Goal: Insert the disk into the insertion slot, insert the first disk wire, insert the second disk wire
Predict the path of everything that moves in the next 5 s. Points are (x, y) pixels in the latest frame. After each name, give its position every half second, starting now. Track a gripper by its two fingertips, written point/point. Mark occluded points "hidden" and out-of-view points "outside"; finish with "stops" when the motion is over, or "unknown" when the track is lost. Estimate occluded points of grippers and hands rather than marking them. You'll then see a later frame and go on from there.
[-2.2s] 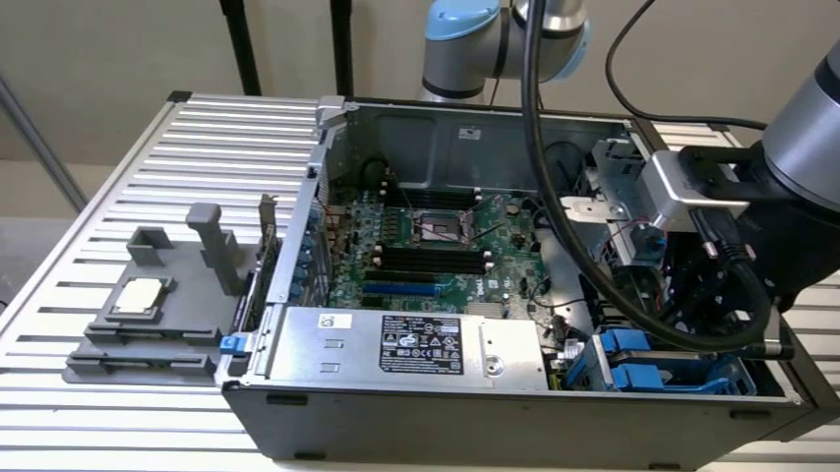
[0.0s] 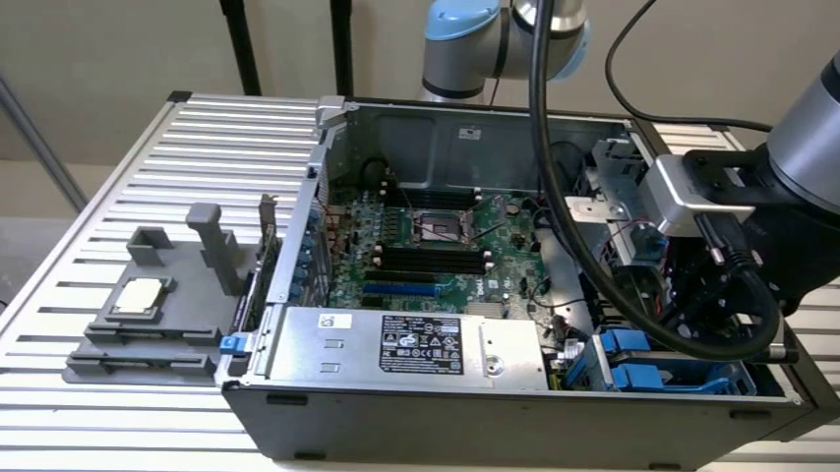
gripper: (667, 326)/(669, 333) (666, 325)/(669, 333) (666, 325)/(669, 332) (666, 324)/(668, 332) (666, 324)/(668, 331) (665, 324)/(668, 331) (663, 326)/(666, 333) (663, 327)/(665, 334) (665, 320)/(670, 332) (663, 312)/(668, 329) (648, 312)/(654, 328)

